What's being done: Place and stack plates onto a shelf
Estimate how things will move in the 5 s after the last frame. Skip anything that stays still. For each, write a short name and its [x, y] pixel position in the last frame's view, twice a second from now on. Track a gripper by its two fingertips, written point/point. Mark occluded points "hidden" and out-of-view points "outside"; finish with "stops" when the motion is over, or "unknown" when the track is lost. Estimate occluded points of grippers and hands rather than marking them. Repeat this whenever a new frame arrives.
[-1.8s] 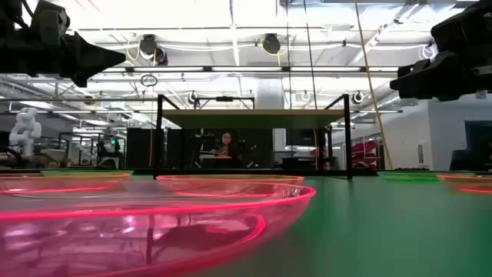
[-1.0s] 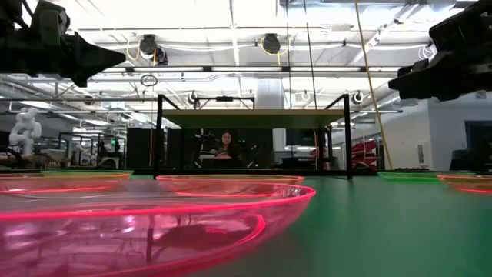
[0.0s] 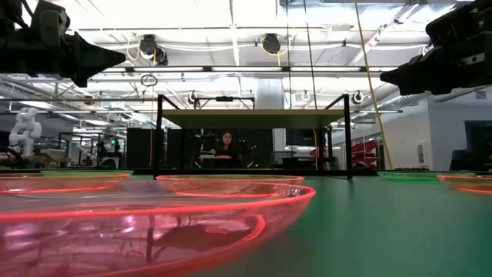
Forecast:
robot's right gripper: [385, 84]/[385, 84] [385, 84]/[385, 84] [383, 74]/[383, 74] [382, 16]/[382, 16] [365, 56]/[365, 56] [353, 88]/[351, 89] [357, 72]/[350, 73] [343, 117]/[333, 113] [339, 125]/[328, 120] [338, 138]/[323, 128] [323, 182]/[304, 167]

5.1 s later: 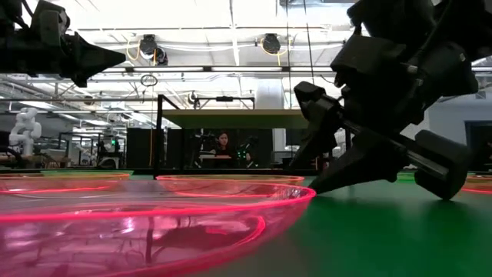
translucent orange plate: [230, 186] [228, 185] [266, 183] [266, 183] [265, 183] [266, 168] [277, 101] [295, 50] [300, 93] [302, 109] [299, 110]
robot's right gripper: [320, 184]/[301, 169] [304, 175]/[301, 172] [301, 146]/[301, 146] [327, 126]/[322, 123] [332, 181]/[317, 169] [317, 178]/[317, 177] [305, 38]/[305, 38] [305, 38]/[305, 38] [295, 85]/[295, 85] [291, 101]/[291, 101] [294, 75]/[294, 73]

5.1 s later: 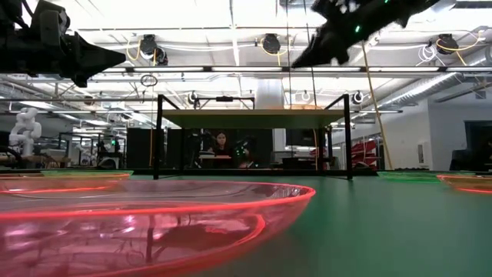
robot's left gripper: [126, 58]/[126, 58] [126, 58]/[126, 58] [126, 58]/[126, 58] [122, 33]/[122, 33] [160, 16]/[160, 16] [177, 62]/[177, 62] [143, 111]/[143, 111] [102, 134]/[102, 134] [74, 151]/[73, 150] [62, 167]/[59, 167] [59, 182]/[58, 181]
robot's right gripper: [296, 60]/[296, 58] [326, 18]/[323, 21] [342, 23]/[336, 27] [353, 2]/[346, 6] outside/[347, 1] [353, 6]/[347, 10] stops

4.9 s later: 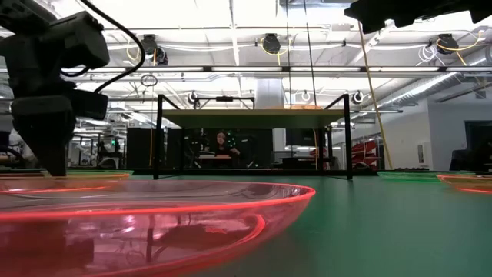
translucent orange plate: [55, 184] [71, 183] [191, 65] [253, 49] [286, 66] [291, 87] [293, 104] [294, 109] stops
robot's left gripper: [61, 181]/[61, 180] [80, 172]/[80, 172] [181, 60]/[182, 60] [236, 42]/[236, 42] [267, 80]/[267, 80] [266, 89]/[266, 88] [265, 90]/[268, 87] [254, 39]/[257, 36] outside [219, 4]/outside [219, 4]/outside
robot's right gripper: [353, 6]/[347, 10] [353, 6]/[347, 10] outside/[350, 2] outside outside outside outside [370, 9]/[363, 13] [364, 44]/[360, 46] [385, 110]/[382, 110] [412, 148]/[412, 146]

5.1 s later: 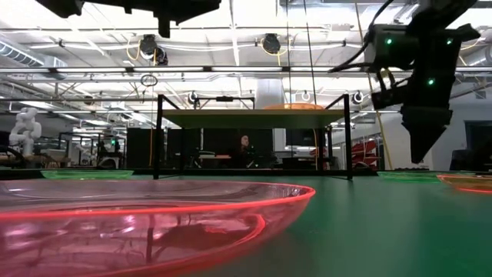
translucent green plate: [414, 176] [414, 176] [413, 176] [406, 171] [385, 143] [341, 86] [305, 68] [291, 98] [292, 102] [293, 105] [294, 107]
robot's left gripper: [219, 4]/outside [219, 5]/outside [219, 5]/[221, 0] [219, 6]/[221, 0] [219, 6]/[221, 1] [219, 6]/[221, 0] [219, 6]/[221, 0] [219, 7]/[221, 2] [219, 8]/[221, 3] [219, 9]/[221, 3] [218, 23]/[220, 18]
robot's right gripper: [414, 152]/[414, 150] [411, 164]/[411, 162] [411, 168]/[411, 165] [414, 168]/[414, 168] [404, 120]/[404, 120] [354, 26]/[354, 27] [302, 44]/[302, 44] [288, 91]/[288, 91] [286, 87]/[287, 86] [289, 88]/[290, 86] [299, 46]/[300, 47]

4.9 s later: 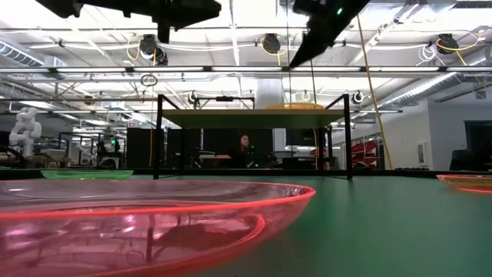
translucent pink plate: [138, 225] [138, 225] [138, 225] [138, 225] [138, 225] [138, 225] [142, 229] [210, 109] [262, 37] [280, 56] [292, 92]
robot's left gripper: [219, 13]/[221, 8] [204, 48]/[203, 42] [144, 105]/[142, 94] [115, 171]/[112, 158] [116, 171]/[114, 158] [114, 171]/[113, 158] [120, 203]/[118, 192] [171, 158]/[171, 158] [243, 45]/[243, 45] [258, 59]/[258, 59] [268, 95]/[268, 94]
robot's right gripper: [294, 62]/[295, 62] [326, 15]/[323, 20] [329, 11]/[326, 17] [329, 10]/[326, 16] [329, 10]/[326, 16] [329, 10]/[326, 16] [329, 11]/[326, 16] [330, 19]/[326, 24] outside outside outside

